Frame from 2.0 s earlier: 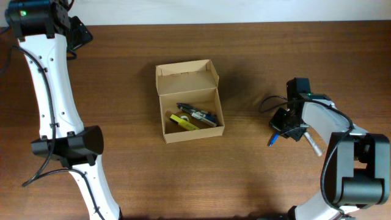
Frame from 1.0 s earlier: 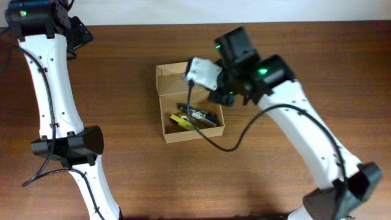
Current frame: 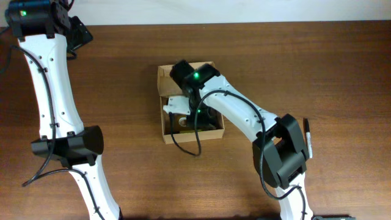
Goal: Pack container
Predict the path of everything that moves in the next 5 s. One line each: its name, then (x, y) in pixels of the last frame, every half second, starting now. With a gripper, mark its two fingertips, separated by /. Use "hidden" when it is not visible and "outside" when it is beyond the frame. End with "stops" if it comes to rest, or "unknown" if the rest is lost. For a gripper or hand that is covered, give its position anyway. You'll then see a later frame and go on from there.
white marker with black cap: (308, 138) (308, 138) (308, 138) (308, 138) (307, 138) (305, 138) (301, 122) (298, 106) hidden hidden (186, 116)
robot's right gripper: (196, 126)/(198, 114) (240, 64)/(254, 51) (303, 91)/(315, 91) (298, 129)/(312, 132) (302, 132)/(316, 134) (301, 143)/(306, 143) (299, 141)/(299, 141) (287, 85)/(287, 85) (201, 87)/(201, 87) (196, 106)/(196, 106) (199, 119)/(200, 110)

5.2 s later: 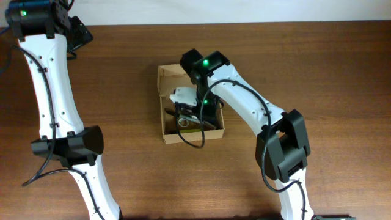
cardboard box with hinged lid: (191, 103) (191, 103) (191, 103) (191, 103) (191, 103) (191, 101) (189, 96) (188, 96) (190, 105) (191, 114) (191, 114)
robot's left gripper: (48, 59)/(79, 40) (52, 55)/(82, 36) (80, 41)/(80, 40) (129, 72)/(129, 72) (147, 82)/(147, 82) (162, 80)/(162, 80) (170, 66)/(170, 66) (168, 50)/(168, 50) (177, 42)/(177, 42) (181, 40)/(181, 40) (163, 60)/(163, 60)
robot's right gripper: (201, 119)/(203, 113) (212, 42)/(212, 42) (257, 37)/(257, 37) (238, 70)/(238, 70) (232, 80)/(232, 80) (219, 83)/(219, 83) (209, 70)/(209, 70) (210, 58)/(210, 58) (208, 60)/(208, 60) (212, 78)/(212, 78) (222, 70)/(222, 70)

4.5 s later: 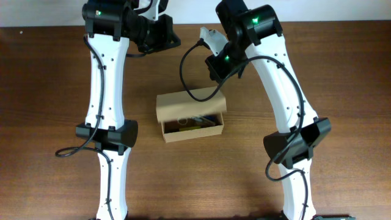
robot's left gripper: (181, 40)/(181, 40) (163, 60)/(163, 60) (145, 87)/(145, 87) (161, 112)/(161, 112) (162, 126)/(162, 126) (151, 109)/(151, 109) (86, 54)/(110, 48) (74, 47)/(109, 37) stops
robot's right gripper: (212, 78)/(212, 78) (222, 70)/(222, 70) (229, 104)/(229, 104) (220, 110)/(220, 110) (218, 128)/(218, 128) (221, 87)/(221, 87) (289, 37)/(296, 37) (284, 37)/(319, 36) (284, 37)/(319, 36) (287, 43)/(322, 42) (321, 45)/(370, 44)

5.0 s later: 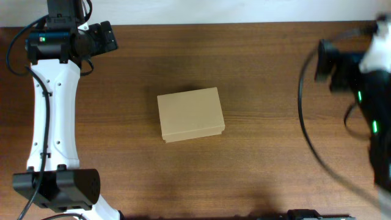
robot's left gripper: (74, 48)/(109, 37) (74, 48)/(109, 37) (74, 48)/(109, 37) (74, 48)/(109, 37) (74, 48)/(109, 37) (73, 47)/(108, 37) (53, 108)/(94, 94) (62, 130)/(97, 118) (74, 136)/(107, 125) (82, 139)/(114, 129) (85, 142)/(116, 132)
robot's right gripper: (321, 45)/(370, 44) (293, 124)/(333, 119) (271, 144)/(303, 138) (266, 149)/(295, 143) stops

